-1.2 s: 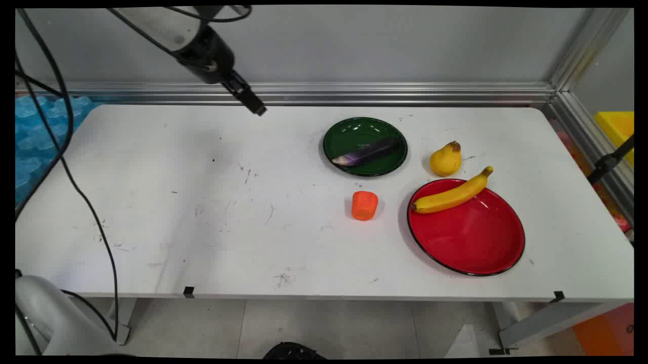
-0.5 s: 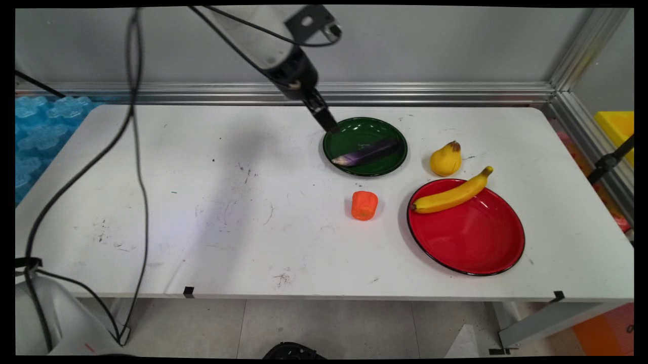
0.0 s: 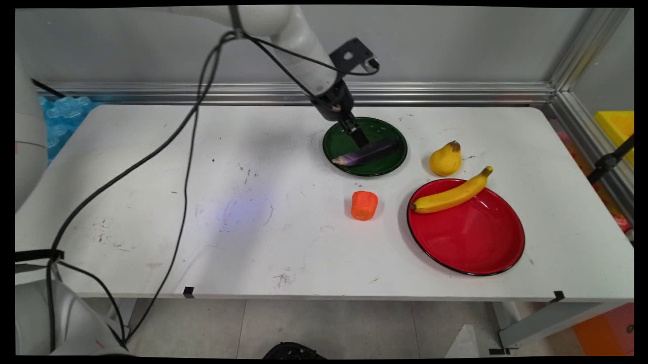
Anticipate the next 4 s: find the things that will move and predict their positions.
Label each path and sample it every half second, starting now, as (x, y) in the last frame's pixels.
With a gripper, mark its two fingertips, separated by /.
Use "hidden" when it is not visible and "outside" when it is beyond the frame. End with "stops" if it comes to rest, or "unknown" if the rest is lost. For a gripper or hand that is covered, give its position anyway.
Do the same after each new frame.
purple eggplant: (368, 153) (368, 153) (368, 153) (365, 151) (362, 144) (349, 151) (338, 184) (341, 216) (348, 236)
robot gripper: (363, 145)/(359, 136) (370, 152)/(364, 142) (377, 160)/(370, 148) (371, 154)/(367, 148) (369, 149)/(365, 143) (355, 159)/(352, 150) (335, 194)/(343, 187) (336, 227)/(347, 219) (343, 246)/(354, 238)

